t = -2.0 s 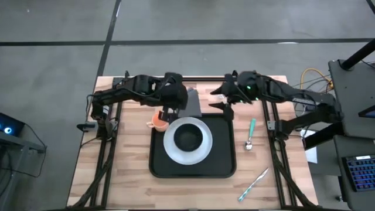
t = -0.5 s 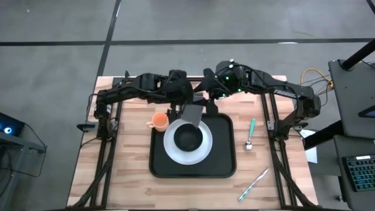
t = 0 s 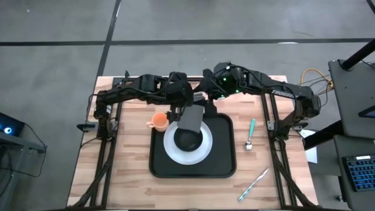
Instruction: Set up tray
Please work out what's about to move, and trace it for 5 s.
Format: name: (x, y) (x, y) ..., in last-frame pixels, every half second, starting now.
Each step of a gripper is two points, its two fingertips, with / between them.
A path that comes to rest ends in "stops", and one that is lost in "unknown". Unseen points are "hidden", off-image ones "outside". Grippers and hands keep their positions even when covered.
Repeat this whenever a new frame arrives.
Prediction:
gray napkin: (192, 114) (193, 114) (193, 117) (207, 119) (214, 132) (221, 145) (223, 145) (222, 140) stops
robot's left gripper: (185, 97)/(185, 97) (185, 100)/(185, 100) (185, 100)/(185, 100) (177, 91)/(177, 95) (155, 80)/(156, 88) (156, 82)/(157, 90) (159, 87)/(159, 94) (160, 92)/(160, 98) stops
robot's right gripper: (192, 103)/(192, 93) (192, 105)/(192, 96) (191, 105)/(191, 105) (207, 110)/(207, 110) (217, 153)/(217, 153) (220, 144)/(220, 144) (218, 130)/(218, 130) (220, 123)/(220, 123) (216, 119)/(218, 115) (225, 119)/(228, 115) (229, 97)/(233, 92)

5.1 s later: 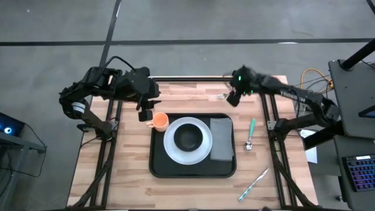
fork with patterned handle: (232, 93) (232, 93) (232, 93) (232, 93) (233, 94) (234, 96) (231, 98) (217, 127) (218, 137) (214, 139) (215, 143)
robot's left gripper: (160, 93)/(161, 100) (160, 93)/(160, 100) (159, 93)/(160, 100) (159, 93)/(160, 100) (159, 93)/(160, 100) (159, 93)/(160, 100) (159, 93)/(160, 100) (156, 79)/(159, 85) (150, 78)/(153, 84) stops
robot's right gripper: (230, 93)/(234, 88) (233, 88)/(234, 82) (236, 90)/(236, 86) (235, 95)/(234, 90) (232, 98)/(232, 94) (230, 97)/(230, 96) (226, 97)/(226, 97) (211, 118)/(211, 118) (216, 129)/(216, 129) (213, 133)/(213, 133) (214, 137)/(214, 137)

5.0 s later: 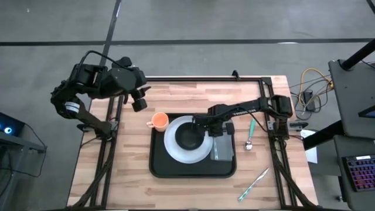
robot's left gripper: (148, 79)/(150, 85) (148, 80)/(151, 86) (148, 80)/(151, 86) (157, 103)/(158, 109) (155, 128)/(153, 134) (159, 134)/(157, 139) stops
robot's right gripper: (214, 137)/(214, 137) (214, 136)/(215, 136) (216, 133)/(220, 133) (228, 103)/(232, 100) (236, 102)/(240, 97) (248, 113)/(254, 109) (254, 127)/(259, 123) (256, 130)/(258, 124) (258, 138)/(258, 132) (236, 136)/(234, 130) (252, 125)/(247, 121)

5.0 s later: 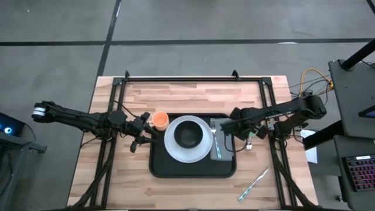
spoon with teal handle: (250, 135) (250, 135) (250, 135) (251, 135) (251, 136) hidden (227, 143) stops
robot's right gripper: (252, 125)/(247, 121) (253, 129)/(248, 126) (254, 135)/(249, 132) (253, 136)/(249, 134) (249, 134)/(249, 134) (229, 136)/(229, 135) (227, 144)/(228, 144) (225, 141)/(225, 141) (229, 141)/(230, 141) (227, 141)/(228, 141) (225, 142)/(227, 142)

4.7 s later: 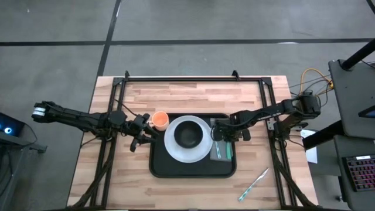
robot's right gripper: (227, 142)/(227, 142) (224, 140)/(228, 140) (231, 147)/(236, 145) (227, 175)/(231, 175) (224, 182)/(227, 182) (247, 193)/(251, 193) (245, 187)/(249, 185) (263, 179)/(263, 176) (254, 183)/(254, 181) (256, 191)/(255, 189) (254, 192)/(252, 187)

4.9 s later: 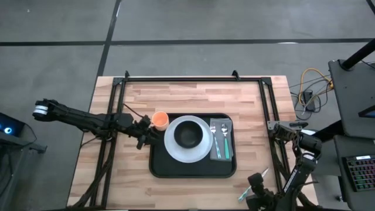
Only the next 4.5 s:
knife with patterned handle: (254, 184) (251, 179) (249, 174) (248, 172) (248, 171) (248, 171) (248, 171) (245, 171) (245, 173) (246, 175)
robot's left gripper: (162, 139)/(161, 142) (162, 141)/(160, 144) (161, 142)/(160, 146) (161, 144)/(159, 147) (160, 145)/(158, 148) (160, 145)/(158, 148) (160, 145)/(158, 148) (161, 145)/(158, 149) (166, 146)/(164, 151) (168, 149)/(165, 154)
robot's right gripper: (255, 192)/(253, 187) (252, 191)/(250, 186) (250, 186)/(248, 182) (248, 186)/(246, 182) (246, 177)/(245, 173) (243, 174)/(241, 170) (240, 173)/(239, 173) (245, 177)/(245, 177) (247, 176)/(247, 175) (246, 176)/(249, 171)

